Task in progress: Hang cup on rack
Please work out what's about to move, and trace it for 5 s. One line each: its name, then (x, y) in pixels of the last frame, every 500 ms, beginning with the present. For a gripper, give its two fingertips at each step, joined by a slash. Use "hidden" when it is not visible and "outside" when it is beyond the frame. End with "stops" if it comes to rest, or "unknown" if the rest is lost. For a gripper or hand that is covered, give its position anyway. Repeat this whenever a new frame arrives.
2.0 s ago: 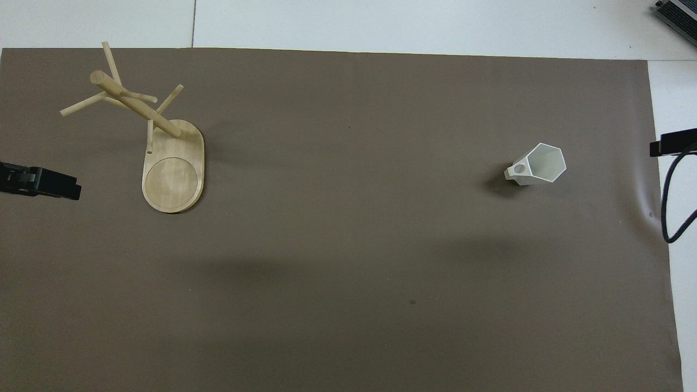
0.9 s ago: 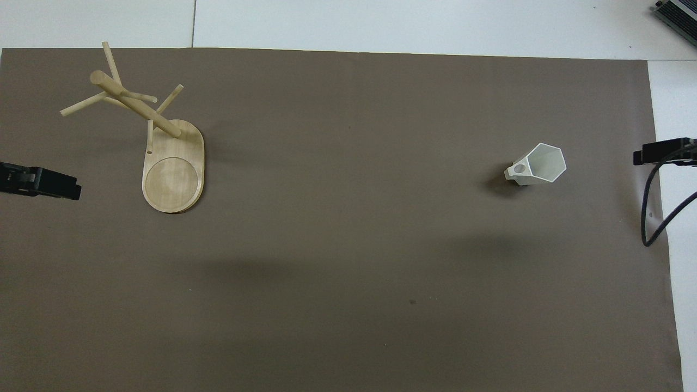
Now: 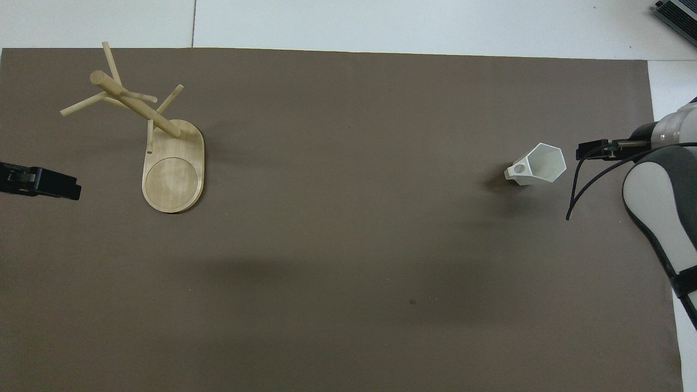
white hexagonal cup: (537, 164) (537, 164) (537, 164) (538, 163) (538, 161) (526, 158) (500, 144) (442, 140) (376, 153) (323, 175) (291, 188)
robot's left gripper: (73, 191)/(12, 186) (73, 191)/(12, 186) (73, 191)/(12, 186) (73, 191)/(12, 186) (73, 191)/(12, 186) (73, 191)/(12, 186) (73, 191)/(12, 186) (66, 191)/(4, 186) (73, 189)/(20, 171) (123, 201)/(93, 157) (165, 218)/(155, 160)
robot's right gripper: (624, 155)/(580, 154) (594, 154)/(553, 154) (582, 155)/(542, 156) (570, 157)/(546, 157) (552, 159)/(550, 159) (550, 160)/(548, 160) (526, 139)/(524, 139) (459, 137)/(457, 137) (391, 151)/(390, 151) (346, 171)/(344, 171) (311, 185)/(309, 185)

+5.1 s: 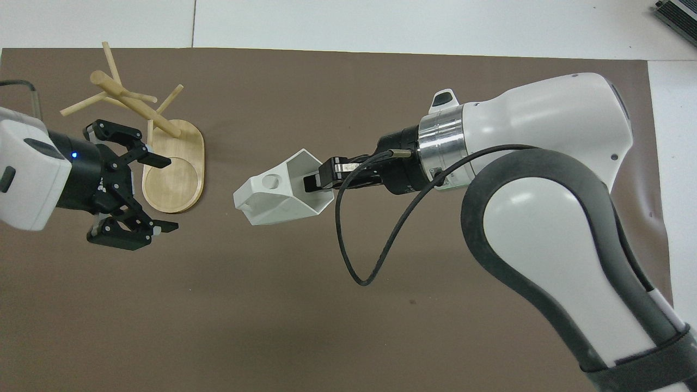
white hexagonal cup: (284, 191) (248, 192) (247, 192) (247, 192) (247, 192) (246, 190) (243, 184) (231, 167) (213, 148) (213, 138) (208, 119)
robot's left gripper: (175, 225)/(169, 166) (210, 235)/(205, 174) (230, 236)/(223, 175) (236, 236)/(228, 176) (239, 225)/(231, 182) (240, 224)/(231, 182) (236, 221)/(227, 179) (228, 205)/(211, 168) (217, 186)/(189, 164) (227, 169)/(197, 156) (226, 147)/(196, 139)
robot's right gripper: (307, 185)/(305, 185) (275, 189)/(273, 189) (276, 189)/(274, 189) (276, 189)/(274, 189) (276, 190)/(274, 190) (277, 188)/(273, 187) (295, 188)/(261, 184) (317, 168)/(274, 161) (415, 117)/(370, 120) (496, 94)/(452, 97) (612, 110)/(563, 111)

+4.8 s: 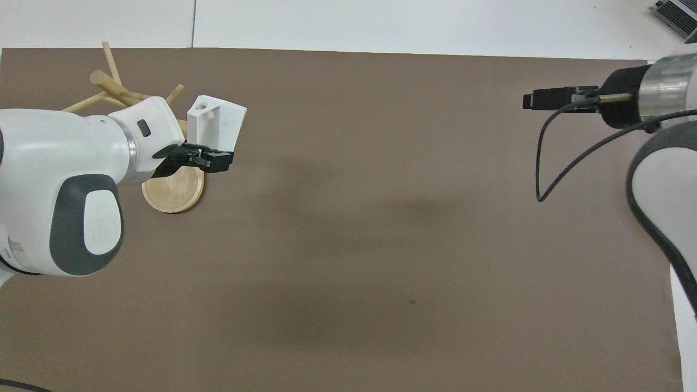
white hexagonal cup: (215, 127) (195, 103) (187, 97) (176, 96) (169, 98) (163, 100) (161, 106) stops
robot's left gripper: (229, 155)/(199, 145) (206, 128)/(175, 117) (199, 124)/(167, 115) (189, 122)/(158, 116) (186, 120)/(157, 118) (184, 120)/(156, 122) (183, 125)/(155, 128) (176, 129)/(147, 134) (170, 134)/(131, 140) (144, 155)/(97, 154) (110, 185)/(53, 179)
robot's right gripper: (571, 102)/(526, 101) (653, 130)/(599, 132) (669, 161)/(615, 161) (681, 169)/(625, 170) (686, 168)/(628, 169) (678, 167)/(620, 169) stops

